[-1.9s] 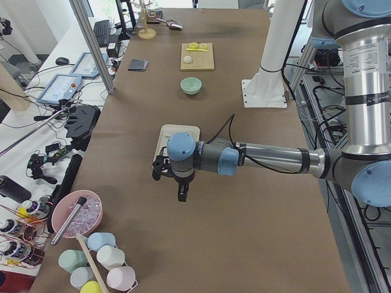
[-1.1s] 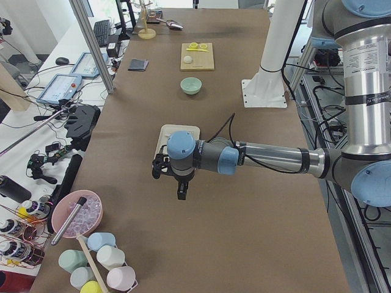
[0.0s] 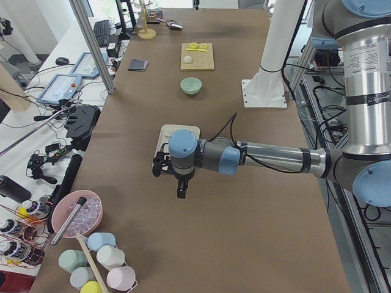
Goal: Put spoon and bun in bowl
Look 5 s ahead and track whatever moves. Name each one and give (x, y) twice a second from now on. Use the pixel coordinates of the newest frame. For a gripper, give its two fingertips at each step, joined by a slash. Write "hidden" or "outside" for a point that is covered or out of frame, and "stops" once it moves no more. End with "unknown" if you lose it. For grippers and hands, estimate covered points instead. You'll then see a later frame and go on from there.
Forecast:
white spoon: hidden hidden hidden hidden (181, 138) (181, 138) (181, 138) (181, 138) (180, 130) (179, 122) (178, 114)
robot's left gripper: (183, 194)/(187, 173) (181, 192)/(186, 171) (177, 182)/(180, 162) (172, 164)/(177, 145) (170, 144)/(176, 130) (168, 137)/(174, 127) (172, 140)/(177, 132) (175, 142)/(179, 134) (174, 140)/(178, 135) (176, 135)/(176, 135) (175, 116)/(176, 115)
robot's right gripper: (198, 9)/(196, 5) (199, 11)/(197, 7) (197, 14)/(194, 10) (194, 26)/(192, 22) (193, 38)/(191, 34) (195, 48)/(192, 45) (195, 52)/(193, 47) stops

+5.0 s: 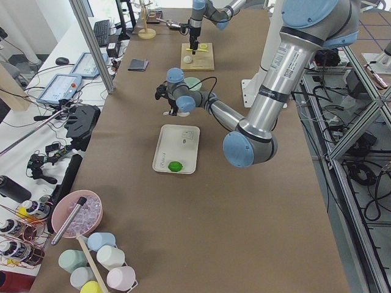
white spoon: (178, 114) (184, 98) (189, 87) stops
white round bun: (188, 59) hidden hidden hidden hidden hidden hidden hidden hidden (194, 87) (194, 87)
robot's left gripper: (175, 116)/(176, 115) (185, 95)/(185, 94) (189, 86)/(189, 85) (189, 83)/(189, 82) (185, 87)/(188, 77) (183, 86)/(185, 75) (182, 88)/(184, 76) (174, 103)/(179, 90) (166, 114)/(172, 100) (165, 116)/(171, 103) (162, 123)/(168, 110)
robot's right gripper: (194, 54)/(192, 49) (193, 57)/(191, 52) (192, 57)/(190, 53) (190, 58)/(188, 53) (189, 58)/(188, 54) (190, 57)/(190, 57) (188, 55)/(188, 55) (189, 62)/(189, 62) (196, 75)/(196, 75) (197, 78)/(198, 75) (191, 69)/(192, 63)

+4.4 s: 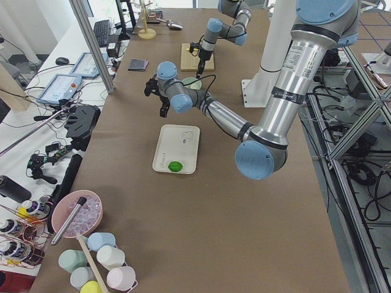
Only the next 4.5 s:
robot's left gripper: (165, 116)/(171, 102) (163, 122)/(168, 108) (157, 144)/(165, 130) (169, 175)/(177, 158) (179, 192)/(185, 172) (182, 200)/(186, 180) (175, 213)/(182, 193) (171, 208)/(179, 189) stops
robot's right gripper: (198, 78)/(198, 76) (192, 71)/(193, 65) (187, 46)/(186, 40) (196, 27)/(193, 22) (201, 17)/(197, 12) (203, 15)/(200, 11) (199, 13)/(197, 9) stops

